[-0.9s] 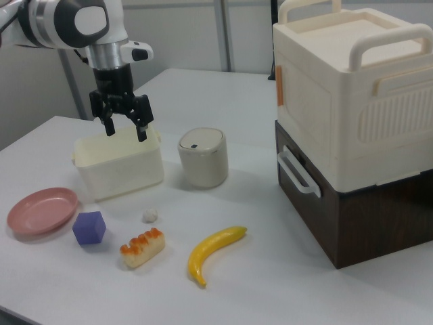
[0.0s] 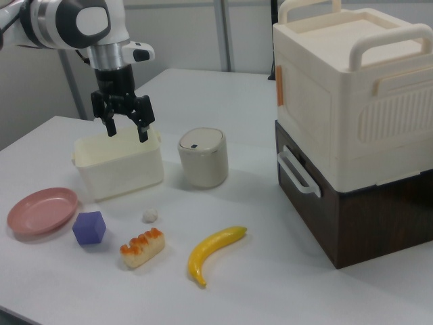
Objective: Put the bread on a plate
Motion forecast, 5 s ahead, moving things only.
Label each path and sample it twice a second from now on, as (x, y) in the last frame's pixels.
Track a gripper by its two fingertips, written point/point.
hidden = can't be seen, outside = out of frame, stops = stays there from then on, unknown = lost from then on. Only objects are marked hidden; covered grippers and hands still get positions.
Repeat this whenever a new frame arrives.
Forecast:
bread with orange topping: (143, 248) (143, 248) (143, 248) (143, 248) (143, 248) (143, 248) (143, 248) (143, 248) (142, 240) (141, 231) (140, 222)
gripper: (143, 141)/(114, 136) (142, 142)/(113, 138) (142, 144)/(113, 139) (139, 147)/(110, 143) (141, 144)/(112, 140) (140, 146)/(112, 141) (146, 158)/(121, 154) (148, 202)/(122, 199) (155, 233)/(132, 226) (153, 253)/(132, 246) (145, 226)/(136, 224)

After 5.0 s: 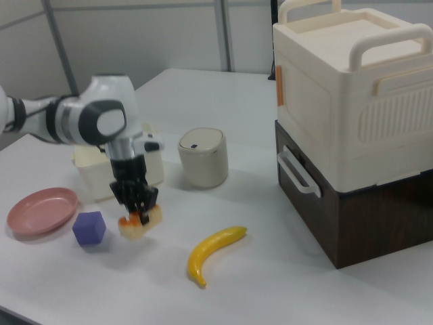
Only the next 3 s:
bread with orange topping: (140, 222) (92, 192) (57, 183) (46, 194) (50, 204) stops
gripper: (144, 225)/(135, 222) (102, 181)/(91, 179) (57, 184)/(46, 182) (52, 189)/(35, 186) (52, 179)/(30, 176) (96, 154)/(70, 151) (126, 149)/(98, 146)

